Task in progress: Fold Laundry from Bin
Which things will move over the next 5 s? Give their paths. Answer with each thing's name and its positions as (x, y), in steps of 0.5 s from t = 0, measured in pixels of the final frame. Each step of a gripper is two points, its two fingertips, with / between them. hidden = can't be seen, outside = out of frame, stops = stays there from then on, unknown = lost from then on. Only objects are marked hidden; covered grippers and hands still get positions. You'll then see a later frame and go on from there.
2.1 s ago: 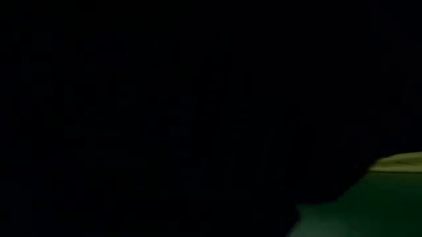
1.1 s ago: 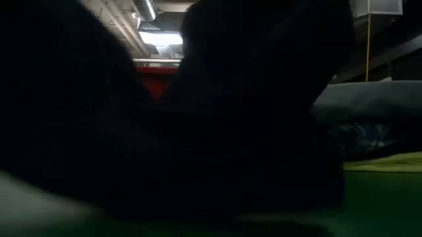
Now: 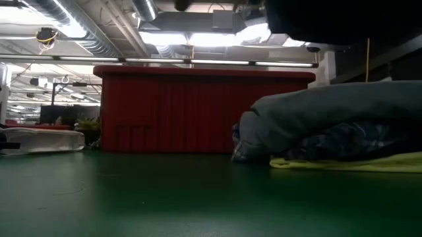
dark navy underwear with striped waistband: (353, 13) (363, 32) (352, 70) (349, 76) (348, 78) (348, 78) (348, 78) (348, 78) (347, 82) (347, 85) (347, 86)
left gripper: (254, 0)/(251, 7) (264, 3)/(260, 14) (275, 64)/(270, 78) (262, 73)/(256, 86) (256, 79)/(250, 93) (247, 83)/(242, 94) (232, 77)/(226, 88) (251, 34)/(245, 50) (278, 62)/(272, 73) (295, 88)/(288, 97) (283, 85)/(275, 96)
right gripper: outside outside (405, 61)/(402, 72) (406, 66)/(403, 77) (409, 66)/(406, 77) (412, 66)/(409, 77) outside outside outside (397, 73)/(405, 78) (398, 68)/(408, 73)

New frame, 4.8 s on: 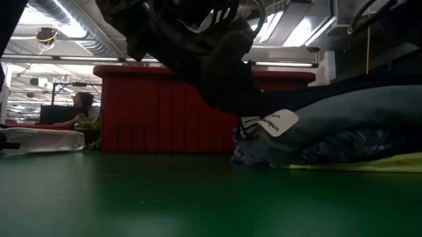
left gripper: (280, 101)/(272, 111) (286, 62)/(278, 75) (288, 22)/(279, 37) (275, 55)/(266, 64) (278, 72)/(269, 80) (270, 87)/(261, 93) (262, 78)/(253, 86) (272, 54)/(263, 65) (267, 88)/(259, 97) (260, 112)/(254, 119) (264, 105)/(256, 112)
right gripper: (396, 80)/(405, 84) (402, 49)/(412, 56) (390, 35)/(405, 40) (393, 63)/(404, 66) (395, 69)/(406, 72) (397, 75)/(408, 78) (404, 72)/(414, 76) (412, 63)/(421, 68) outside outside outside

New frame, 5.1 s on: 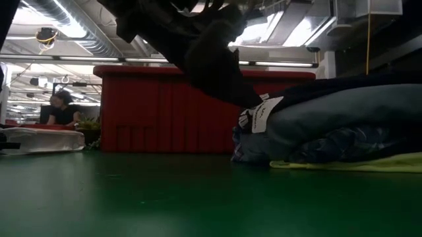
dark navy underwear with striped waistband: (347, 84) (347, 84) (347, 84) (347, 84) (345, 84) (333, 85) (323, 86) stops
grey-green sweatshirt: (348, 114) (348, 114) (348, 114) (348, 114) (346, 114) (332, 117) (319, 118) stops
blue plaid shirt: (342, 144) (342, 144) (342, 144) (342, 144) (338, 143) (315, 142) (296, 141) stops
yellow garment: (363, 163) (363, 163) (363, 163) (363, 163) (359, 163) (334, 162) (315, 162) (312, 162) stops
left gripper: (265, 103)/(257, 110) (260, 59)/(252, 70) (238, 18)/(234, 32) (227, 29)/(222, 41) (224, 42)/(218, 53) (203, 64)/(197, 72) (161, 85)/(154, 89) (136, 74)/(129, 75) (168, 16)/(162, 41) (178, 1)/(176, 27) (175, 0)/(174, 24)
right gripper: outside outside outside outside outside (405, 110)/(411, 128) (386, 70)/(397, 86) (377, 16)/(393, 28) (350, 8)/(375, 14) (359, 62)/(375, 71) (359, 89)/(369, 108)

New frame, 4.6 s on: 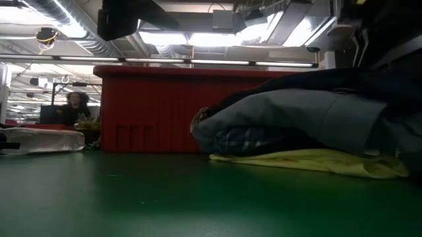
dark navy underwear with striped waistband: (322, 86) (322, 86) (322, 86) (307, 79) (270, 71) (204, 64) (138, 57) (128, 55) (134, 54) (121, 55) (107, 56)
grey-green sweatshirt: (316, 118) (316, 118) (316, 118) (309, 126) (287, 128) (247, 117) (206, 107) (202, 105) (209, 105) (195, 105) (180, 105)
blue plaid shirt: (293, 141) (293, 141) (293, 141) (280, 144) (264, 149) (249, 158) (234, 166) (234, 168) (240, 167) (227, 167) (213, 167)
yellow garment: (312, 162) (312, 162) (312, 162) (292, 166) (269, 171) (250, 176) (231, 180) (229, 181) (230, 181) (219, 181) (206, 181)
left gripper: (178, 0)/(177, 26) (174, 0)/(173, 23) (171, 0)/(170, 20) (168, 0)/(169, 24) (168, 3)/(171, 31) (173, 9)/(173, 39) (177, 15)/(176, 48) (176, 17)/(175, 51) (172, 19)/(171, 55) (156, 28)/(155, 70) (131, 53)/(133, 115)
right gripper: (363, 76)/(376, 86) (358, 92)/(367, 114) (354, 109)/(358, 142) (336, 112)/(339, 148) (318, 112)/(321, 149) (304, 112)/(307, 150) (290, 112)/(293, 151) (286, 112)/(289, 151) (284, 112)/(287, 151) (276, 116)/(279, 151) (267, 118)/(270, 151)

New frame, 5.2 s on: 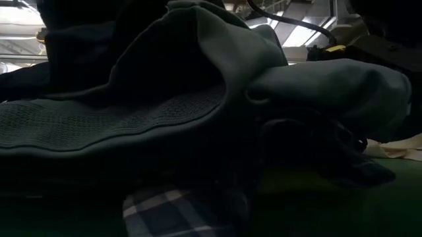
dark navy underwear with striped waistband: (104, 56) (105, 55) (105, 54) (110, 50) (115, 45) (119, 40) (124, 31) (129, 23) hidden hidden hidden
grey-green sweatshirt: (177, 105) (177, 105) (178, 104) (192, 102) (206, 101) (219, 98) (230, 92) (241, 86) (229, 53) (218, 20) (211, 0)
blue plaid shirt: (210, 167) (210, 168) (210, 168) (219, 168) (228, 168) (242, 167) (261, 164) (280, 161) (257, 114) (235, 68) (218, 29)
yellow garment: (203, 181) (203, 181) (203, 181) (210, 182) (217, 183) (223, 182) (227, 181) (231, 179) (213, 132) (195, 84) (182, 64)
left gripper: (122, 66)/(125, 138) (122, 69)/(125, 145) (122, 72)/(125, 151) (118, 70)/(121, 141) (114, 67)/(118, 131) (110, 65)/(114, 121) (106, 62)/(110, 112) (102, 59)/(105, 102) (109, 39)/(111, 74) (115, 19)/(116, 46) (125, 4)/(125, 22)
right gripper: (265, 118)/(268, 151) (265, 118)/(268, 151) (265, 118)/(268, 151) (267, 118)/(270, 151) (269, 118)/(272, 151) (274, 116)/(277, 149) (282, 111)/(285, 144) (290, 105)/(293, 138) (281, 71)/(285, 100) (272, 37)/(276, 62) (256, 13)/(260, 35)

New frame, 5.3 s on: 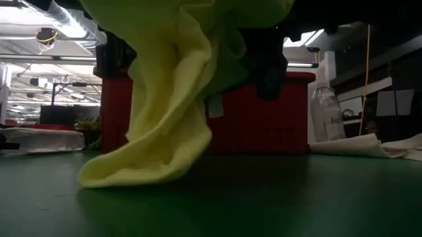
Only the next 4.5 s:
dark navy underwear with striped waistband: hidden hidden (89, 10) (96, 20) (109, 26) (124, 24) (102, 33) (100, 33) (119, 30) (135, 26)
grey-green sweatshirt: hidden (168, 3) (175, 59) (185, 72) (208, 82) (228, 82) (188, 86) (187, 84) (218, 87) (240, 86)
blue plaid shirt: (214, 13) (201, 36) (191, 109) (204, 135) (237, 151) (264, 155) (218, 155) (218, 155) (251, 157) (275, 157)
yellow garment: (178, 76) (171, 99) (181, 148) (185, 157) (194, 166) (207, 171) (194, 165) (194, 165) (201, 170) (214, 172)
left gripper: (135, 0)/(135, 10) (115, 10)/(115, 33) (112, 56)/(112, 79) (109, 69)/(109, 92) (115, 79)/(115, 102) (125, 85)/(125, 108) (122, 79)/(122, 102) (120, 79)/(120, 102) (119, 84)/(119, 107) (131, 90)/(131, 113)
right gripper: (241, 7)/(244, 28) (234, 36)/(237, 56) (254, 66)/(257, 89) (267, 76)/(270, 99) (284, 82)/(287, 105) (299, 86)/(302, 109) (280, 86)/(284, 109) (280, 86)/(284, 109) (290, 86)/(293, 109) (304, 86)/(307, 109)

